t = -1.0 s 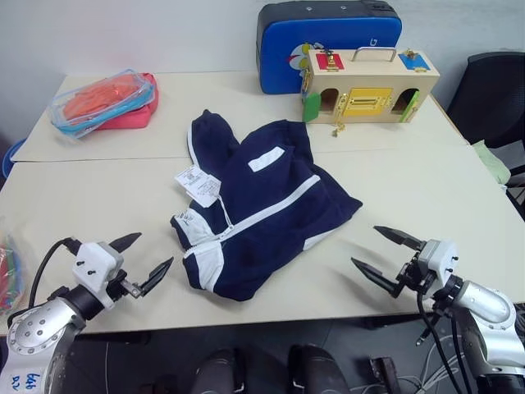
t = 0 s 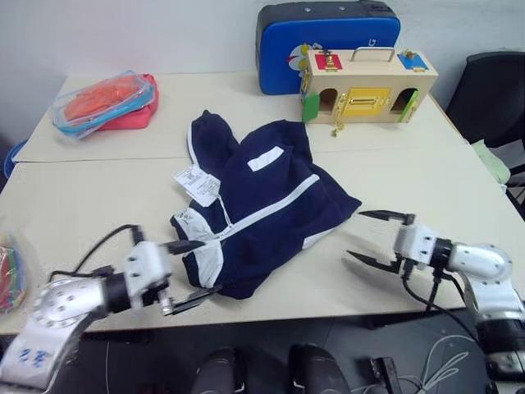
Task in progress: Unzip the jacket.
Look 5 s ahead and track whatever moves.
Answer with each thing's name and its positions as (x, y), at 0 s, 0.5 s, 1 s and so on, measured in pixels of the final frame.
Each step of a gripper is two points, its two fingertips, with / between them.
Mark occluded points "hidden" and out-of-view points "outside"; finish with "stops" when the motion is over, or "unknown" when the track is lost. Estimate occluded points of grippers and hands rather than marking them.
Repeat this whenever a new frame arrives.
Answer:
navy jacket with white zipper: (258, 204) (253, 206) (259, 213) (259, 249) stops
white paper hang tags: (199, 185) (194, 186) (195, 185) (200, 204) (201, 204) (203, 203) (206, 200) (227, 205) (258, 226) (266, 242) (264, 244)
left gripper: (206, 243)/(222, 286) (229, 247)/(249, 277) (202, 271)/(203, 276) (170, 299)/(169, 310) (154, 281)/(157, 308) (153, 206)/(171, 220) (188, 203)/(192, 209) (217, 207)/(215, 210) (237, 226)/(239, 239) (221, 242)/(225, 276) (200, 243)/(203, 287)
right gripper: (358, 213)/(346, 250) (338, 199)/(334, 222) (353, 246)/(352, 252) (361, 324)/(362, 338) (371, 288)/(382, 321) (345, 208)/(343, 251) (335, 211)/(327, 252) (340, 214)/(328, 255) (346, 214)/(335, 252) (321, 218)/(313, 250) (292, 229)/(284, 253)

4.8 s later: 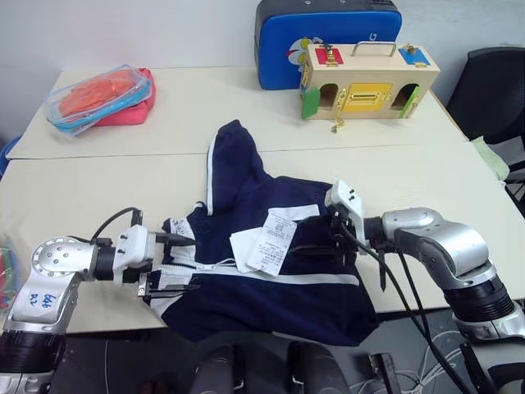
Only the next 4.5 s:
white paper hang tags: (265, 244) (262, 244) (254, 244) (247, 245) (253, 241) (293, 236) (368, 226) (436, 212) (432, 239) (427, 265)
left gripper: (199, 242)/(201, 286) (202, 245)/(205, 288) (202, 245)/(206, 287) (205, 241)/(208, 283) (208, 241)/(213, 283) (206, 245)/(213, 286) (202, 249)/(208, 290) (191, 254)/(198, 293) (164, 256)/(176, 294) (136, 258)/(154, 295)
right gripper: (295, 222)/(288, 250) (286, 239)/(278, 258) (253, 259)/(249, 267) (237, 263)/(237, 266) (244, 254)/(245, 256) (281, 246)/(281, 249) (349, 233)/(350, 236) (414, 214)/(414, 222) (417, 232)/(416, 260) (419, 249)/(417, 299)

